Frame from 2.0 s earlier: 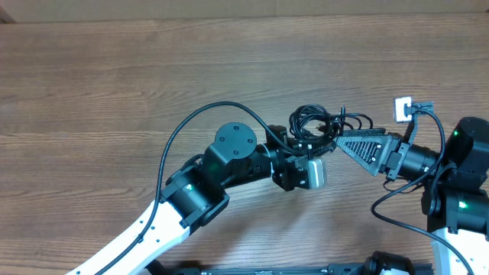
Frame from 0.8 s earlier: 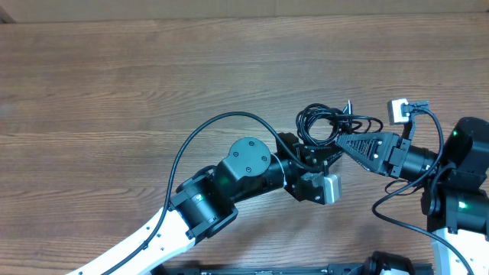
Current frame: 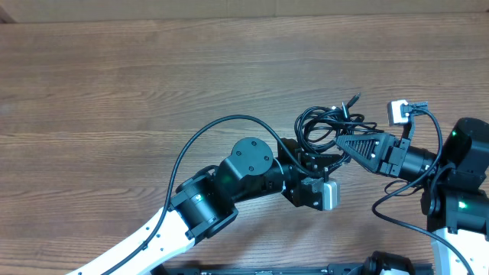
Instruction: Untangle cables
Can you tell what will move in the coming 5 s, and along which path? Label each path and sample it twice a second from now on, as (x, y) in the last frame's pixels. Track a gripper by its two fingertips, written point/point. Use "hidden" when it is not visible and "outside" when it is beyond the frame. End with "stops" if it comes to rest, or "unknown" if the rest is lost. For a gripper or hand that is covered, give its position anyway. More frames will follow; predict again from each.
black cable bundle: (329, 131) (329, 131) (330, 131) (330, 131) (330, 131) (329, 133) (328, 135) (328, 137) (327, 139) stops
robot's left gripper: (340, 162)/(340, 162) (339, 160)/(339, 164) (340, 159)/(340, 170) (335, 162)/(336, 168) (295, 144)/(299, 156) (311, 164)/(314, 184) (320, 154)/(322, 178) (324, 156)/(325, 170) (324, 157)/(325, 170) (326, 160)/(327, 175) (332, 165)/(332, 181)

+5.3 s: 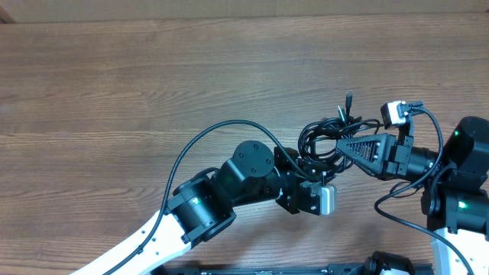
black cable bundle: (329, 141) (328, 136) (322, 128) (318, 115) (320, 112) (323, 115) (322, 120) (329, 133) (333, 141) (333, 141) (328, 135)
robot's left gripper: (334, 169)/(334, 174) (333, 170)/(333, 170) (324, 154)/(324, 155) (324, 142)/(324, 142) (327, 139)/(327, 139) (330, 143)/(330, 143) (334, 141)/(334, 141) (347, 155)/(347, 155) (355, 156)/(355, 156) (353, 144)/(353, 145) (344, 136)/(344, 136)
robot's right gripper: (336, 146)/(336, 146) (337, 146)/(336, 147) (341, 147)/(333, 147) (337, 143)/(336, 143) (337, 141)/(336, 141) (337, 141)/(336, 142) (337, 139)/(339, 140) (340, 136)/(342, 139) stops

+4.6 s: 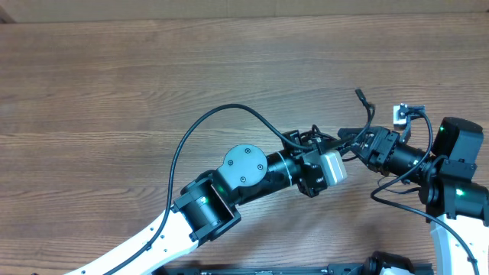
black cable bundle: (333, 140) (325, 133) (318, 126) (315, 122) (321, 127) (335, 140) (344, 144) (344, 138) (346, 132) (344, 126) (340, 130)
robot's left gripper: (352, 142)/(352, 142) (341, 131)/(341, 131) (335, 123)/(335, 123) (333, 116)/(333, 116) (338, 114)/(339, 114) (358, 139)/(358, 139) (368, 160)/(368, 160) (373, 163)/(373, 163) (343, 116)/(358, 173) (299, 126)/(317, 175) (299, 129)/(316, 178)
robot's right gripper: (339, 134)/(343, 139) (338, 133)/(344, 140) (336, 132)/(341, 141) (337, 129)/(332, 152) (338, 129)/(329, 159) (340, 122)/(331, 154) (339, 127)/(334, 143) (337, 133)/(336, 137) (339, 128)/(339, 128) (343, 118)/(343, 118) (340, 124)/(340, 124)

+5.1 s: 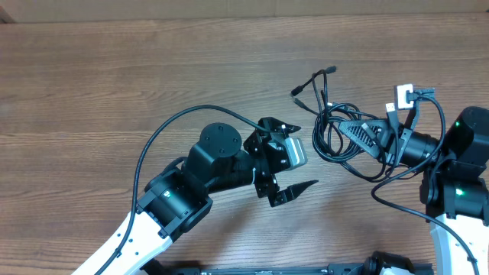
black cable bundle: (339, 131) (337, 136) (335, 140) (335, 141) (330, 139) (319, 123) (304, 98) (305, 95) (309, 101) (316, 116) (320, 119)
robot's left gripper: (299, 131)/(316, 180) (309, 136)/(321, 188) (319, 143)/(326, 188) (325, 161)/(326, 169) (326, 159)/(326, 159) (309, 141)/(309, 142) (298, 124)/(298, 124) (301, 114)/(301, 114) (301, 128)/(301, 128) (315, 151)/(315, 151) (320, 152)/(320, 153)
robot's right gripper: (340, 126)/(340, 126) (338, 137)/(338, 137) (338, 138)/(338, 138) (338, 138)/(338, 137) (340, 149)/(337, 127) (340, 132)/(341, 120) (341, 124)/(343, 120) (337, 127)/(338, 123) (330, 136)/(336, 120) (318, 145)/(329, 125) (324, 136)/(329, 130)

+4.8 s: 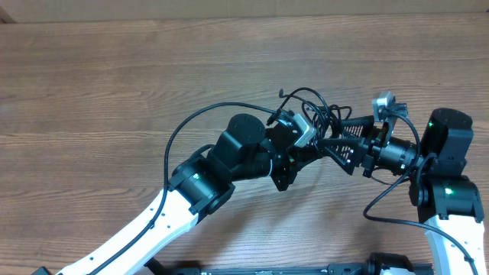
black cable bundle: (320, 121) (319, 118) (321, 120) (306, 110) (316, 119) (325, 125) (328, 122) (332, 118) stops
robot's left gripper: (319, 153)/(319, 154) (320, 149)/(320, 150) (313, 142)/(313, 142) (297, 126)/(297, 127) (303, 131)/(303, 131) (314, 138)/(314, 138) (315, 140)/(315, 140) (313, 130)/(315, 138) (302, 111)/(325, 143) (316, 125)/(338, 158) (318, 122)/(343, 153)
robot's right gripper: (319, 141)/(330, 125) (328, 134)/(332, 131) (334, 128)/(339, 128) (333, 120)/(347, 120) (336, 114)/(344, 116) (333, 118)/(337, 122) (336, 119)/(336, 119) stops

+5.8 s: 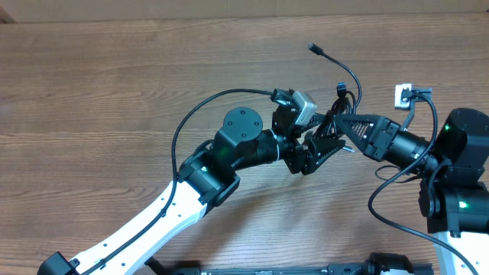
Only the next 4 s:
black cable bundle: (338, 116) (338, 116) (338, 116) (329, 110) (317, 100) (311, 96) (317, 108) (313, 116) (310, 120)
robot's left gripper: (325, 119)/(343, 142) (330, 125)/(340, 138) (334, 131)/(334, 131) (328, 127)/(329, 128) (300, 101)/(300, 101) (306, 105)/(306, 105) (313, 130)/(313, 131) (301, 138)/(300, 138) (288, 129)/(288, 130)
robot's right gripper: (337, 119)/(337, 119) (336, 120)/(336, 120) (337, 118)/(338, 118) (337, 119)/(337, 119) (335, 123)/(335, 123) (332, 126)/(337, 128) (335, 121)/(345, 124) stops

